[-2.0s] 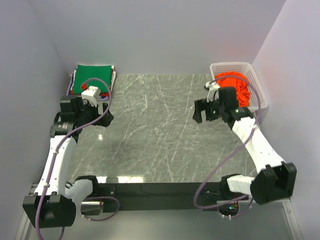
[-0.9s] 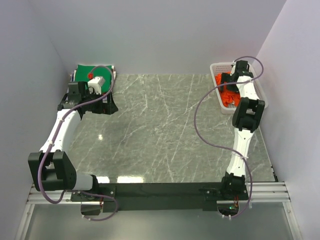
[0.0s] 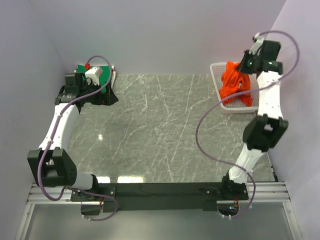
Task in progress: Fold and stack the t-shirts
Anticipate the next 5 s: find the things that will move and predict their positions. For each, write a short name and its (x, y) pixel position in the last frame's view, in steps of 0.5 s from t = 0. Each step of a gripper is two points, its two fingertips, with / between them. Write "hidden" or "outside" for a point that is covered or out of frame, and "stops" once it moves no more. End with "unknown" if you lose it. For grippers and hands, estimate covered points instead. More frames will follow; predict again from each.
orange t-shirt: (235, 85) (213, 78) (190, 101) (167, 124) (166, 125) (158, 127) (149, 131) (149, 131) (156, 127) (159, 122) (160, 115)
robot's left gripper: (104, 98)/(118, 99) (100, 90)/(115, 92) (104, 94)/(118, 98) (145, 128)/(151, 140) (157, 140)/(161, 151) (124, 122)/(124, 122) (101, 125)/(105, 128) (126, 127)/(129, 138) (144, 140)/(144, 152) (152, 136)/(151, 145) (132, 99)/(132, 99)
robot's right gripper: (237, 69)/(237, 69) (211, 56)/(211, 56) (161, 109)/(170, 102) (186, 119)/(195, 118) (183, 119)/(189, 120) (190, 121)/(190, 121) (179, 124)/(179, 124) (182, 105)/(182, 105) (186, 101)/(186, 101) (190, 101)/(190, 101) (198, 84)/(198, 84)

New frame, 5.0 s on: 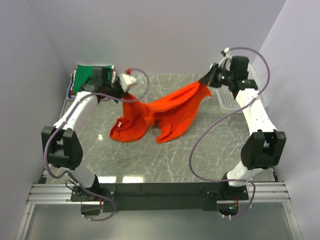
orange t-shirt: (160, 114) (147, 75) (155, 121) (158, 131) (158, 131) (158, 135) (159, 138) (159, 142) stops
robot's left gripper: (129, 95)/(129, 95) (95, 51)/(95, 51) (107, 139)/(108, 142) (105, 103)/(111, 108) (114, 91)/(123, 96) (124, 101)/(124, 101) (124, 118)/(124, 118) (117, 130)/(120, 142) (107, 117)/(113, 125) (104, 117)/(112, 124) (103, 116)/(111, 123)
robot's right gripper: (199, 81)/(199, 81) (214, 56)/(214, 56) (204, 136)/(209, 131) (191, 109)/(199, 104) (186, 94)/(196, 90) (190, 104)/(190, 104) (194, 107)/(197, 106) (190, 96)/(197, 93) (183, 95)/(191, 93) (174, 99)/(182, 94) (182, 101)/(182, 101)

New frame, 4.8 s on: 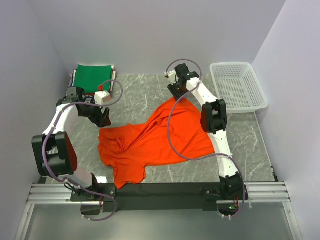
robot's right gripper: (176, 101)/(181, 97) (197, 113)/(197, 113) (202, 112)/(208, 108) (200, 110)/(206, 109) (200, 115)/(200, 115) (197, 141)/(197, 139) (195, 141)/(197, 137) (191, 150)/(193, 146) (190, 152)/(193, 147) (191, 153)/(194, 148) (192, 148)/(195, 143)

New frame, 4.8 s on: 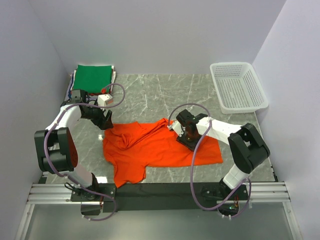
robot's left gripper: (106, 119)/(113, 127) (106, 119)/(113, 127) (106, 119)/(114, 127) (106, 118)/(113, 126) (107, 120)/(113, 128) (116, 122)/(120, 134) (105, 120)/(112, 124) (111, 130)/(116, 129) (113, 131)/(118, 129) stops
robot's right gripper: (192, 150)/(195, 145) (193, 147)/(196, 141) (193, 143)/(194, 141) (193, 144)/(194, 142) (193, 142)/(193, 142) (202, 130)/(202, 130) stops

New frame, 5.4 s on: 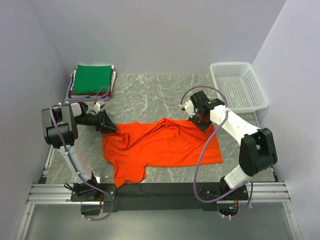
orange t-shirt: (158, 146) (158, 146) (158, 146) (158, 146) (152, 118) (149, 81) (152, 80) (152, 90) (152, 91) (166, 125) (162, 167)
robot's left gripper: (116, 131)/(118, 128) (116, 134)/(119, 129) (115, 135)/(118, 130) (114, 125)/(114, 124) (94, 80)/(94, 80) (62, 20)/(62, 20) (86, 68)/(86, 68) (61, 22)/(61, 22) (58, 44)/(58, 44) (40, 86)/(40, 86) (97, 105)/(97, 105)
robot's right gripper: (203, 130)/(203, 130) (204, 130)/(204, 130) (204, 130)/(204, 130) (204, 130)/(204, 130) (210, 95)/(210, 95) (231, 32)/(231, 32) (232, 70)/(232, 70) (236, 26)/(236, 26) (253, 44)/(253, 44) (302, 70)/(302, 70) (219, 95)/(219, 95)

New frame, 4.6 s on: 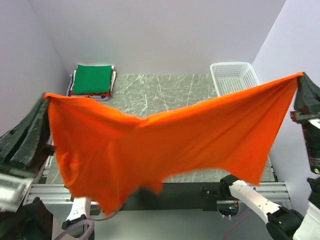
orange t-shirt: (166, 142) (161, 177) (155, 174) (150, 138) (151, 136) (151, 137) (151, 140) stops
robot's left gripper: (49, 87)/(49, 87) (102, 117)/(102, 117) (112, 118)/(112, 118) (107, 84)/(107, 84) (113, 90)/(113, 90) (114, 99)/(114, 99) (113, 115)/(113, 115) (119, 133)/(119, 133) (103, 116)/(109, 118) (99, 114)/(103, 114) (100, 116)/(102, 116)
robot's right gripper: (298, 68)/(298, 68) (207, 111)/(207, 111) (198, 115)/(198, 115) (200, 94)/(200, 94) (203, 92)/(203, 92) (203, 98)/(203, 98) (205, 104)/(205, 104) (206, 105)/(206, 105) (204, 103)/(206, 100) (199, 106)/(200, 104) (200, 107)/(201, 106)

